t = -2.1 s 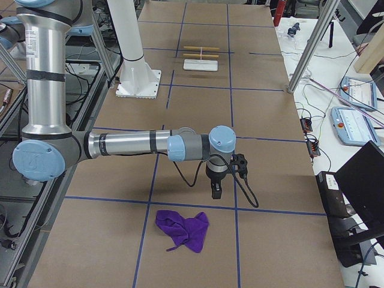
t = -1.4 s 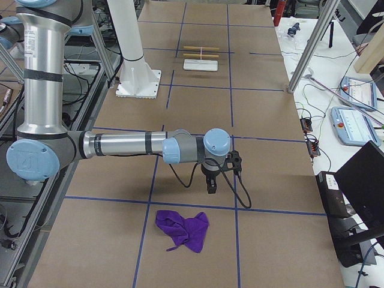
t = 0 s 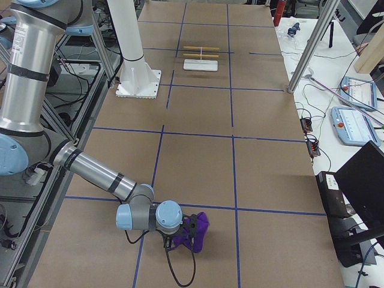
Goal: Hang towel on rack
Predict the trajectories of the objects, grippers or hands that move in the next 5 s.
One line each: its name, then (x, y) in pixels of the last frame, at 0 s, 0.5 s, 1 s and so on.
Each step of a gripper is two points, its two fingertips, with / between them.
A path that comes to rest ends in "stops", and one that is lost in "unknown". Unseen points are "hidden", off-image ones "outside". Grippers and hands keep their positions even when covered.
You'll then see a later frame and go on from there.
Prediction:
purple towel: (184, 229) (188, 229) (197, 210) (217, 146) (224, 107) (223, 84) (222, 62) (222, 57) (222, 57) (221, 56) (217, 54)
robot's left gripper: outside outside outside (229, 1)/(228, 3) (230, 16)/(233, 15) (224, 28)/(231, 26) (222, 32)/(230, 29) (218, 35)/(227, 32) (219, 36)/(225, 33) (223, 35)/(223, 35) (222, 35)/(222, 35)
robot's right gripper: (172, 223)/(170, 240) (173, 225)/(173, 226) (187, 195)/(187, 196) (213, 134)/(213, 134) (223, 75)/(223, 75) (219, 48)/(219, 48) (221, 37)/(221, 37) (225, 34)/(225, 34) (226, 33)/(225, 33) (221, 36)/(221, 36) (220, 41)/(213, 50)

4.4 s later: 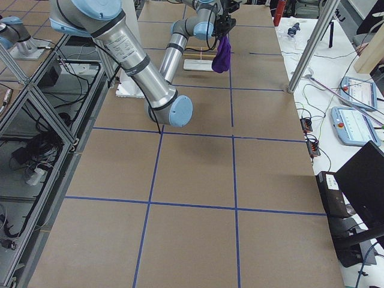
purple towel: (222, 56) (218, 54) (213, 55) (208, 58) (203, 60) stops
robot's left gripper: (222, 35)/(223, 35) (223, 35)/(223, 35) (213, 36)/(213, 36) (206, 32)/(206, 32) (206, 35)/(206, 35) (211, 39)/(211, 39) (214, 40)/(214, 40) (214, 35)/(215, 36) (224, 13)/(221, 18) outside outside
robot's right gripper: (222, 35)/(222, 35) (220, 40)/(214, 47) (221, 41)/(211, 54) (222, 43)/(212, 56) (224, 44)/(213, 57) (226, 49)/(216, 62) (227, 50)/(217, 63) (228, 64)/(219, 77) (228, 104)/(225, 118) (222, 142)/(227, 159) (210, 160)/(213, 180)

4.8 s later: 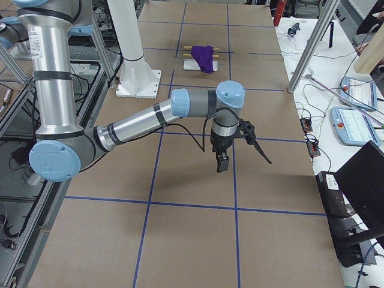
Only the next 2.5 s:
robot's right gripper: (213, 155)/(217, 174) (207, 168)/(209, 188) (208, 171)/(211, 191) stops

